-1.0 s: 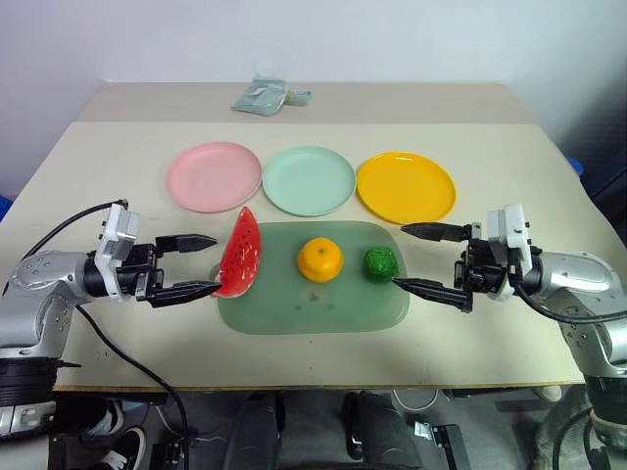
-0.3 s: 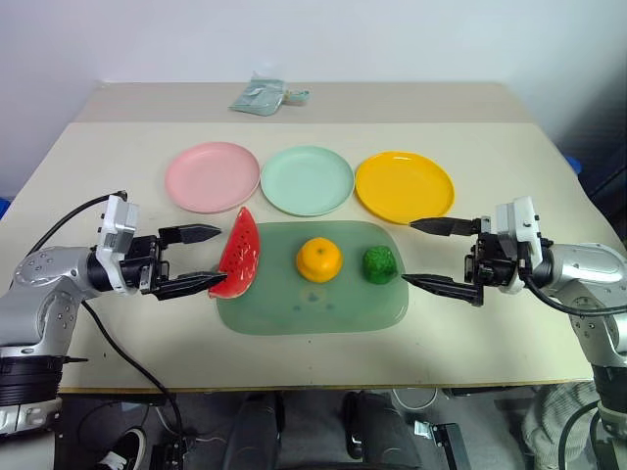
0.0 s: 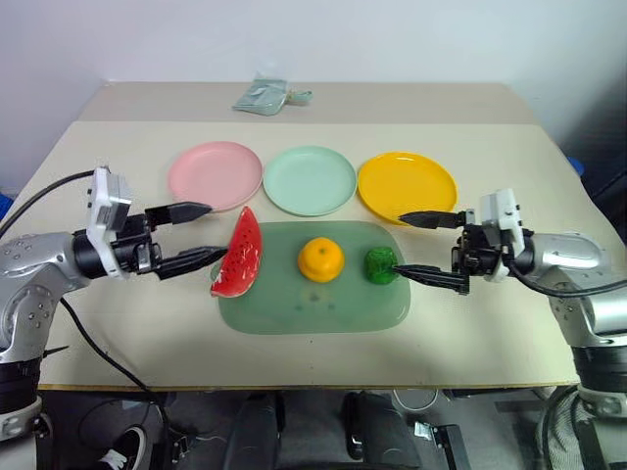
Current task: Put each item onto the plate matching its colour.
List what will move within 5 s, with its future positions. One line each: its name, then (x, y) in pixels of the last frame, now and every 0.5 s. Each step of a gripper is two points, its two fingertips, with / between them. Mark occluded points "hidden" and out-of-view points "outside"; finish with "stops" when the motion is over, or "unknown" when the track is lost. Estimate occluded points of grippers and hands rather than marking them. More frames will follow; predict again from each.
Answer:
red watermelon slice: (239, 256) (239, 256) (239, 258) (242, 259) (245, 254) (236, 220) (222, 148) (219, 167) stops
left gripper: (213, 209)/(228, 250) (227, 204)/(268, 220) (225, 238)/(267, 244) (228, 244)/(262, 248) (238, 238)/(254, 241) (228, 205)/(243, 209) (212, 136)/(227, 139) (208, 145)/(230, 148) (211, 124)/(250, 129) (265, 181)/(278, 217) (272, 212)/(279, 259)
right gripper: (398, 217)/(390, 268) (386, 216)/(381, 265) (390, 219)/(383, 267) (390, 219)/(382, 267) (389, 221)/(381, 269) (388, 213)/(377, 261) (379, 177)/(361, 224) (380, 171)/(358, 216) (381, 179)/(360, 223) (379, 211)/(367, 256) (359, 213)/(346, 258)

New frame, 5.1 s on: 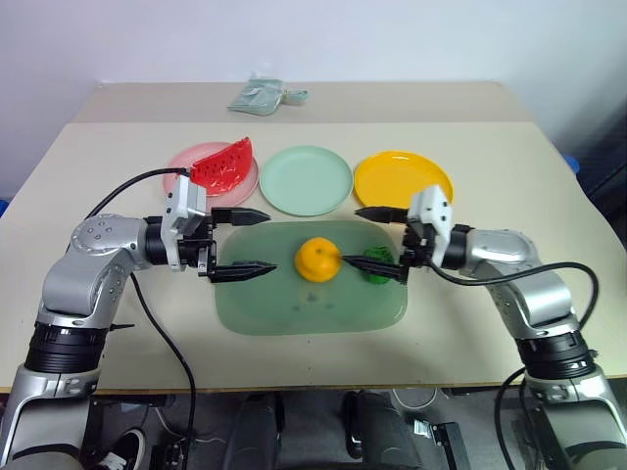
orange: (319, 259) (319, 259) (320, 258) (351, 223) (396, 177) (399, 185) stops
bumpy green lime: (380, 264) (380, 264) (380, 264) (378, 264) (375, 264) (375, 264) (375, 264) (375, 264) (373, 256) (370, 248) (328, 176)
left gripper: (271, 217)/(277, 265) (263, 234)/(266, 288) (268, 235)/(274, 288) (271, 222)/(282, 271) (275, 209)/(292, 251) (276, 214)/(290, 259) (263, 221)/(270, 270) (265, 227)/(271, 276) (268, 227)/(275, 276) (270, 227)/(278, 275) (247, 201)/(268, 240)
right gripper: (354, 211)/(341, 258) (312, 214)/(298, 258) (316, 233)/(303, 270) (348, 202)/(331, 231) (395, 155)/(370, 172) (397, 161)/(373, 179) (373, 196)/(356, 239) (381, 212)/(364, 253) (375, 220)/(361, 256) (370, 228)/(357, 260) (330, 160)/(311, 189)

